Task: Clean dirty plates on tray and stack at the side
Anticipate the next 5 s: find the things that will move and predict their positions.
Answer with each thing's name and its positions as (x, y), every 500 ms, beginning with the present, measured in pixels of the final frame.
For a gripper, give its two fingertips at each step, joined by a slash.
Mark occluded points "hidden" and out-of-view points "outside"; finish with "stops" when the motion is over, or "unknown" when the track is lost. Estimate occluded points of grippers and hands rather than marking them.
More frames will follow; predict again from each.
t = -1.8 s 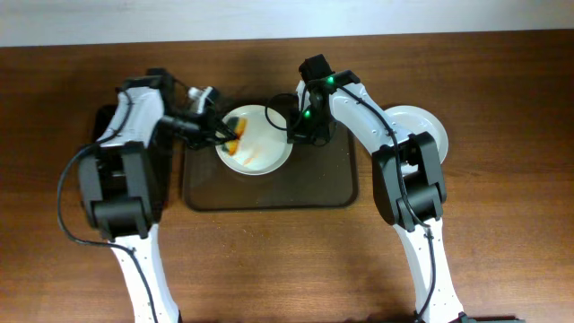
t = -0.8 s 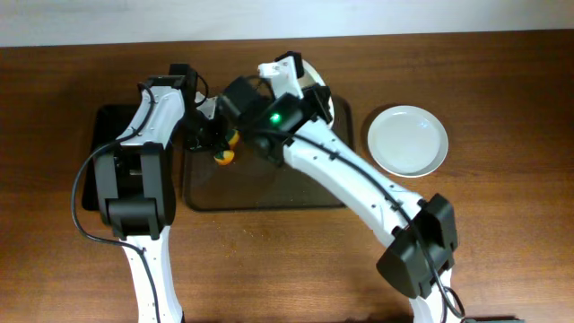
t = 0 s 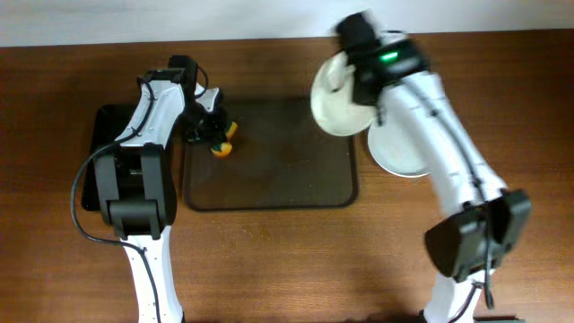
white plate: (343, 93) (416, 123) (404, 138) stops
green and orange sponge: (223, 140) (210, 138) (182, 132) (143, 146) (151, 150) stops
robot's left gripper: (225, 142)/(225, 142) (215, 131)/(215, 131) (180, 126)/(180, 126) (141, 146)/(141, 146) (115, 158)/(153, 140) (89, 130)/(133, 108) stops
robot's right gripper: (389, 93)/(390, 93) (455, 137)/(455, 137) (401, 118)/(436, 130) (333, 115)/(374, 117) (334, 117)/(374, 119) (369, 66)/(423, 65) (410, 81)/(474, 78) (424, 50)/(493, 46) (435, 141)/(495, 140) (412, 188)/(463, 186) (403, 195)/(450, 194)

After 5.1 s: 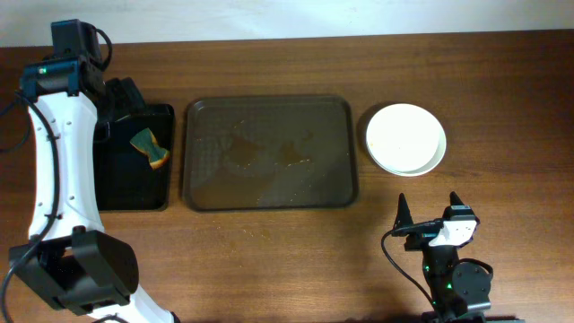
robot's left gripper: (89, 130)/(133, 109) (89, 132)/(133, 110) (51, 166)/(102, 134) (134, 196)/(184, 193) (135, 205)/(185, 206) stops

